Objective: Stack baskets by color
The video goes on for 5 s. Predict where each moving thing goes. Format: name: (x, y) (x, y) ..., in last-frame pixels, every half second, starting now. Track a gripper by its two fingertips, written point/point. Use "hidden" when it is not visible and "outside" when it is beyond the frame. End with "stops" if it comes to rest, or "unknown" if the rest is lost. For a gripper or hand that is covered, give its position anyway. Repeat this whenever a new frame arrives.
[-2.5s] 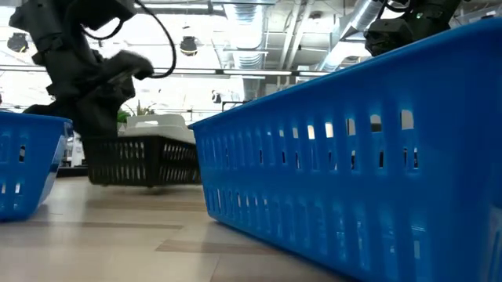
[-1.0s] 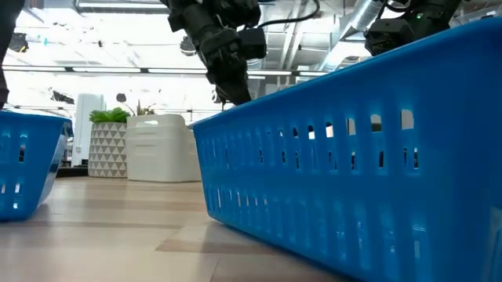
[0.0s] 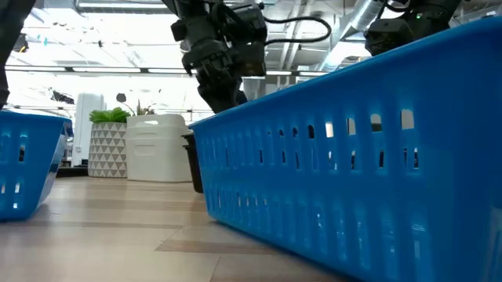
black plastic basket: (245, 163) (251, 136) hidden hidden hidden hidden hidden hidden hidden hidden hidden
robot's left gripper: (238, 135)/(238, 135) (234, 168)/(234, 168) (249, 153)/(249, 153) (248, 153)/(252, 152) (265, 120)/(280, 112) (327, 88)/(335, 76) (331, 100)/(339, 84) (274, 56)/(280, 43) (258, 55)/(264, 42) (251, 59)/(256, 46) (253, 102)/(252, 92)
robot's right gripper: (372, 107)/(386, 119) (372, 107)/(386, 119) (372, 107)/(387, 119) (372, 107)/(387, 119) (373, 103)/(388, 116) (384, 62)/(397, 83) (406, 101)/(425, 114) (457, 153)/(486, 150) (452, 178)/(488, 177) (354, 154)/(372, 168) (385, 105)/(404, 119)

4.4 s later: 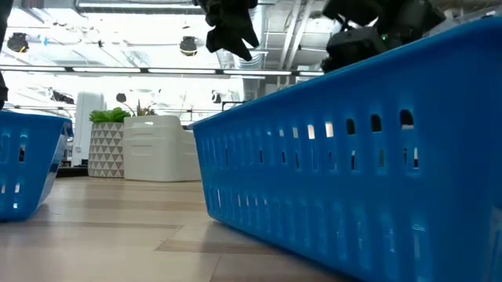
black plastic basket: hidden (238, 169) hidden hidden (215, 169) (249, 159) (284, 119) hidden hidden hidden hidden
robot's left gripper: (250, 59)/(256, 47) (252, 89)/(251, 77) (240, 131)/(234, 124) (235, 162)/(229, 159) (223, 165)/(221, 165) (224, 148)/(224, 148) (256, 103)/(256, 103) (251, 131)/(251, 131) (242, 138)/(242, 138) (237, 139)/(244, 137) (202, 54)/(209, 41)
robot's right gripper: (343, 150)/(363, 168) (382, 115)/(401, 127) (384, 102)/(403, 116) (382, 104)/(400, 118) (382, 104)/(400, 119) (383, 104)/(402, 118) (388, 75)/(408, 94) (394, 66)/(413, 86) (394, 71)/(413, 89) stops

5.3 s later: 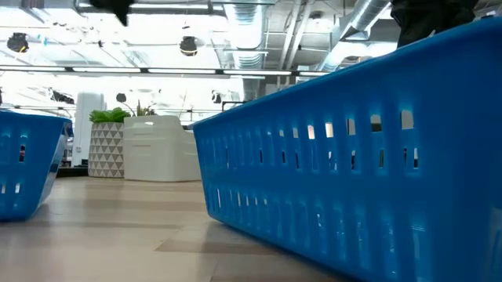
blue plastic basket: (28, 165) (28, 165) (28, 165) (40, 134) (71, 88) (111, 47) (140, 14) (140, 8) (149, 4) (168, 6) (207, 36)
blue plastic basket: (361, 157) (361, 157) (361, 157) (361, 157) (361, 157) (361, 157) (342, 159) (283, 161) (276, 161) stops
robot's left gripper: (130, 27)/(135, 6) (16, 105)/(9, 85) outside outside (71, 72)/(71, 72) (148, 35)/(148, 35) (156, 37)/(156, 37) (155, 37)/(155, 37) (171, 13)/(171, 13) outside (289, 5)/(289, 5)
robot's right gripper: (393, 75)/(411, 93) (396, 75)/(412, 93) (397, 75)/(412, 92) (404, 77)/(414, 95) (413, 87)/(416, 101) outside outside (279, 183)/(279, 183) (319, 20)/(319, 21) outside outside

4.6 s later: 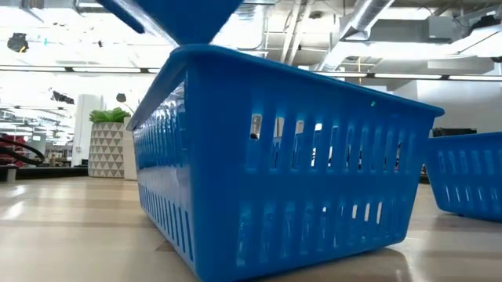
blue plastic basket: (173, 6) (216, 43) (196, 106) (162, 122) (160, 134) (165, 144) (170, 154) stops
blue plastic basket: (276, 161) (276, 161) (206, 163) (170, 166) (165, 167) (167, 166) stops
blue plastic basket: (472, 175) (472, 175) (472, 175) (472, 175) (472, 175) (472, 175) (472, 175) (436, 161) (363, 170) (348, 172) (344, 168)
robot's left gripper: outside (289, 15)/(289, 15) (253, 109)/(253, 109) (216, 136)/(216, 136) (218, 141)/(199, 144) (268, 76)/(249, 70) (301, 34)/(302, 15) outside (223, 24)/(231, 14) (272, 96)/(290, 86) (283, 172)/(305, 164)
robot's right gripper: outside outside outside outside outside outside/(500, 24) outside (365, 191)/(370, 191) (317, 100)/(322, 105) (427, 40)/(433, 47) (446, 48)/(452, 55)

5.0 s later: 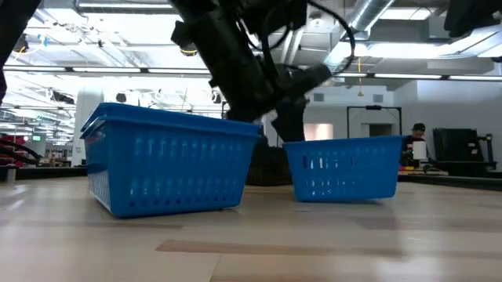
blue plastic basket: (170, 154) (170, 154) (170, 154) (170, 154) (170, 154) (166, 154) (153, 154) (143, 154) (143, 154) (146, 154) (160, 155)
blue plastic basket: (169, 166) (169, 166) (169, 166) (169, 166) (169, 166) (165, 166) (153, 167) (143, 167) (143, 167) (146, 167) (160, 166)
blue plastic basket: (344, 168) (345, 139) (252, 35) (174, 29) (160, 52) (154, 83) (149, 115) (144, 141) (144, 141) (147, 141) (162, 143)
robot's left gripper: (283, 172)/(305, 164) (320, 160)/(321, 159) (284, 40)/(284, 40) (216, 37)/(215, 37) (219, 64)/(219, 64) (201, 99)/(201, 99) (197, 103)/(192, 102) (208, 102)/(180, 97) (98, 9)/(95, 7) outside (164, 138)/(164, 138)
robot's right gripper: (446, 48)/(452, 55) (454, 48)/(460, 55) (481, 32)/(487, 39) (473, 37)/(479, 44) (475, 41)/(481, 47) (486, 40)/(492, 46) (489, 39)/(494, 45) (489, 39)/(494, 45) (489, 38)/(494, 45) (499, 42)/outside outside

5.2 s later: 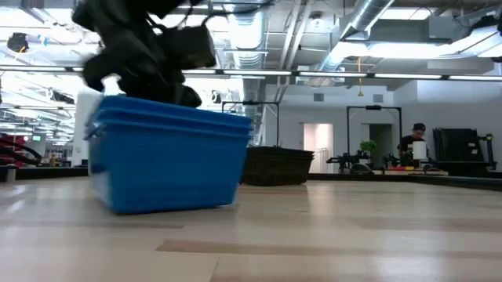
blue plastic basket: (166, 155) (212, 160) (222, 162) stops
blue plastic basket: (166, 166) (211, 166) (221, 168) stops
blue plastic basket: (168, 144) (213, 154) (222, 157) stops
robot's left gripper: (190, 155)/(190, 155) (217, 157)/(217, 157) (257, 16)/(257, 16) outside outside outside outside (117, 31)/(117, 31) (123, 52)/(123, 52) (125, 57)/(125, 57) (126, 58)/(126, 58)
robot's right gripper: outside outside (422, 30)/(426, 36) outside (338, 10)/(339, 15) (379, 26)/(378, 33) (394, 75)/(393, 81) (398, 84)/(396, 90) (397, 85)/(395, 91) (392, 90)/(391, 94) (398, 88)/(395, 93)

